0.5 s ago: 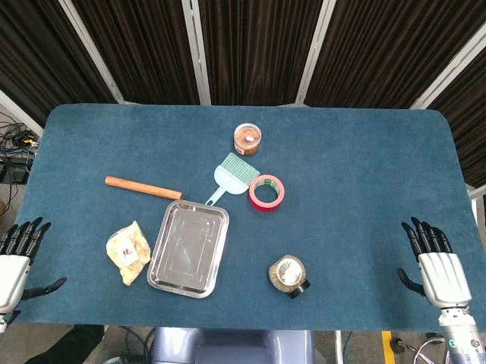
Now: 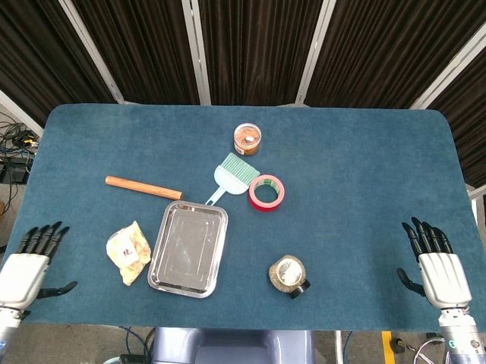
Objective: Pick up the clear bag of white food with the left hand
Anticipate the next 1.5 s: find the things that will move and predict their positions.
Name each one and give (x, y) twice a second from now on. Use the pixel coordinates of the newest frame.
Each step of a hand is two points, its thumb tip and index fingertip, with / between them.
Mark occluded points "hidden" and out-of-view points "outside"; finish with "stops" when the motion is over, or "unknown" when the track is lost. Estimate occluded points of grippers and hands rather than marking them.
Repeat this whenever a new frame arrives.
clear bag of white food: (128, 253) (127, 254) (130, 257) (154, 245)
left robot hand: (77, 283)/(68, 227) (116, 282)/(119, 236) (134, 272)/(127, 245) (156, 261)/(149, 232)

